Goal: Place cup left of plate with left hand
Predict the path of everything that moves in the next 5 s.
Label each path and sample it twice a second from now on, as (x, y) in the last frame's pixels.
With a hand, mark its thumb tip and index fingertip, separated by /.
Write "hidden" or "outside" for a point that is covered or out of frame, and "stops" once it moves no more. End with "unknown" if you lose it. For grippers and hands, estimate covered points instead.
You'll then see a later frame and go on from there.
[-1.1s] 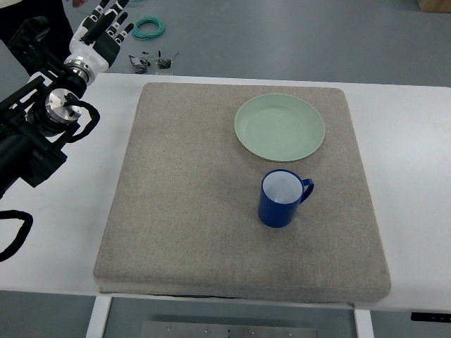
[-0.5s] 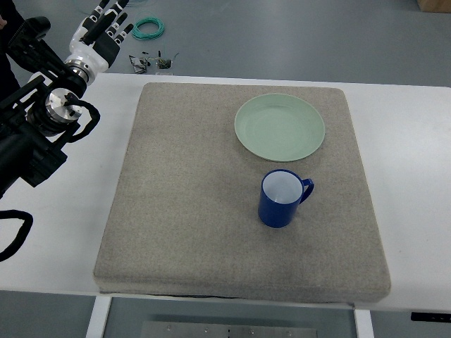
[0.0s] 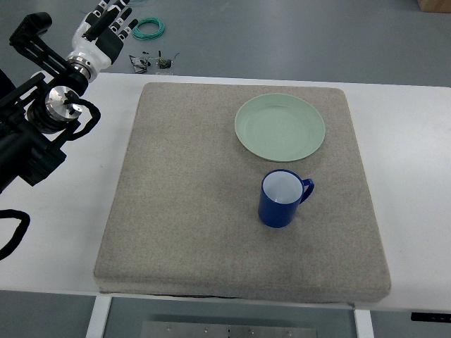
black and white robot hand: (117, 10)/(111, 0) (163, 27)/(170, 1) (229, 82)/(236, 43) (237, 159)/(254, 113) (234, 191)/(253, 146) (251, 205)/(272, 158) (258, 222)/(278, 173) (267, 215)/(286, 168) (274, 210)/(289, 162) (282, 215)/(298, 167) (290, 216)/(297, 172)

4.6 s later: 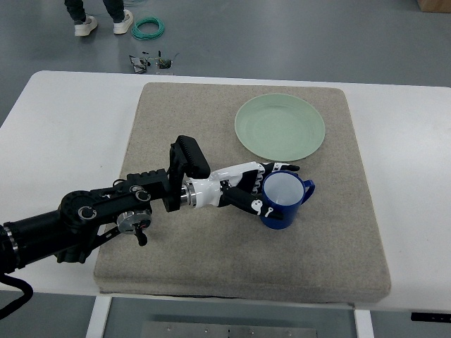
blue mug: (283, 199) (287, 201) (276, 176) (229, 120) (180, 98) (170, 106) (167, 111) (167, 116) (168, 120) stops
black and white robot hand: (283, 216)/(300, 168) (292, 216)/(296, 173) (286, 187)/(280, 149) (243, 126)/(226, 95) (197, 102)/(173, 75) (187, 110)/(163, 82) (184, 115)/(161, 86) (184, 120)/(168, 88) (186, 119)/(173, 81) (181, 108)/(167, 63) (159, 53)/(137, 22)

